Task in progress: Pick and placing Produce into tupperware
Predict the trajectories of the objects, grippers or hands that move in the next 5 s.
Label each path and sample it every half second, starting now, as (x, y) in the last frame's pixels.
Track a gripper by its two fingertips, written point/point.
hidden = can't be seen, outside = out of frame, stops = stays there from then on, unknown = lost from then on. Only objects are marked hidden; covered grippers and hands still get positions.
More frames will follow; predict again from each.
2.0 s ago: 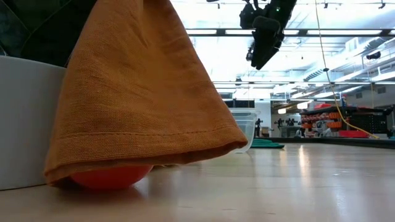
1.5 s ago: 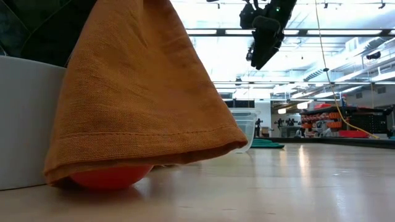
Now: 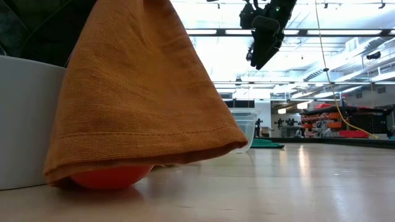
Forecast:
robot's left gripper: (136, 145)/(163, 144) (139, 145)/(161, 145) (143, 145)/(158, 145) (145, 140)/(159, 140) (154, 114)/(166, 112) (167, 98)/(181, 94) (188, 90)/(204, 81) (203, 86)/(218, 74) (206, 107)/(221, 97) (201, 118)/(212, 110) (197, 123)/(205, 120)
robot's right gripper: (253, 66)/(257, 69) (252, 66)/(256, 69) (252, 66)/(256, 69) (252, 66)/(256, 69) (252, 66)/(256, 69) (271, 66)/(277, 65) (284, 64)/(292, 63) stops

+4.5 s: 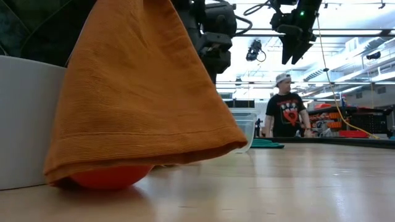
robot's left gripper: (201, 118)/(212, 110) (197, 123)/(205, 120) (194, 124)/(201, 123) (193, 130)/(199, 129) (194, 134)/(201, 135) (195, 119)/(205, 118) (189, 93)/(204, 90) (181, 98)/(199, 95) (177, 122)/(195, 122) (182, 132)/(202, 132) (183, 132)/(204, 132)

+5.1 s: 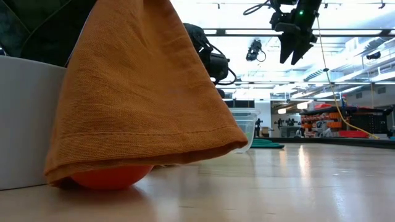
clear plastic tupperware: (225, 130) (226, 130) (226, 130) (226, 130) (226, 130) (226, 130) (226, 130) (230, 130) (236, 130) stops
robot's left gripper: (183, 132)/(204, 132) (181, 137)/(202, 137) (179, 143)/(201, 144) (183, 144)/(204, 145) (187, 144)/(202, 145) (188, 144)/(201, 144) (190, 129)/(203, 128) (185, 119)/(196, 118) (188, 113)/(197, 111) (197, 109)/(206, 105) (220, 107)/(229, 100)

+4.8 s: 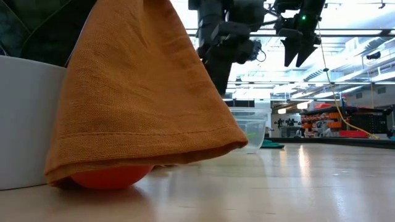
robot's left gripper: (211, 108)/(221, 101) (214, 116)/(222, 111) (213, 118)/(221, 114) (213, 118)/(224, 113) (210, 117)/(221, 115) (188, 79)/(199, 74) (169, 36)/(180, 25) (154, 49)/(170, 41) (146, 78)/(163, 72) (151, 82)/(166, 78) (123, 110)/(134, 111)
robot's right gripper: (287, 66)/(297, 66) (286, 66)/(296, 66) (286, 66)/(296, 66) (286, 66)/(296, 66) (286, 66)/(296, 66) (287, 66)/(296, 67) (287, 63)/(294, 67) (280, 58)/(284, 63) (280, 57)/(283, 63) (283, 58)/(285, 63) (284, 56)/(287, 64)

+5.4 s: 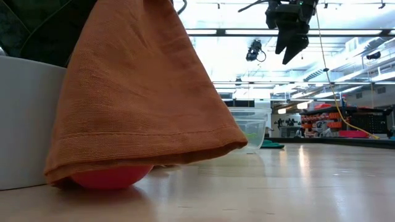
robot's left gripper: (133, 104)/(144, 99) (147, 98)/(156, 85) (142, 118)/(154, 104) (142, 134)/(146, 124) (148, 136)/(150, 125) (151, 145)/(153, 129) (161, 139)/(166, 120) (165, 136)/(170, 115) (164, 150)/(174, 129) (163, 163)/(174, 141) (161, 164)/(170, 148)
robot's right gripper: (277, 54)/(283, 63) (272, 55)/(276, 62) stops

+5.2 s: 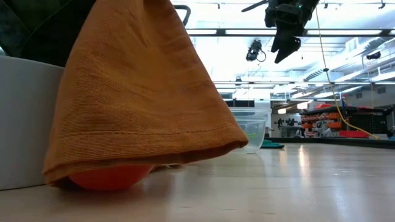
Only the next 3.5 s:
robot's left gripper: (161, 163)/(169, 150) (160, 163)/(165, 155) (161, 162)/(166, 154) (173, 139)/(176, 124) (169, 132)/(169, 117) (191, 116)/(193, 102) (203, 97)/(205, 85) (215, 86)/(217, 77)

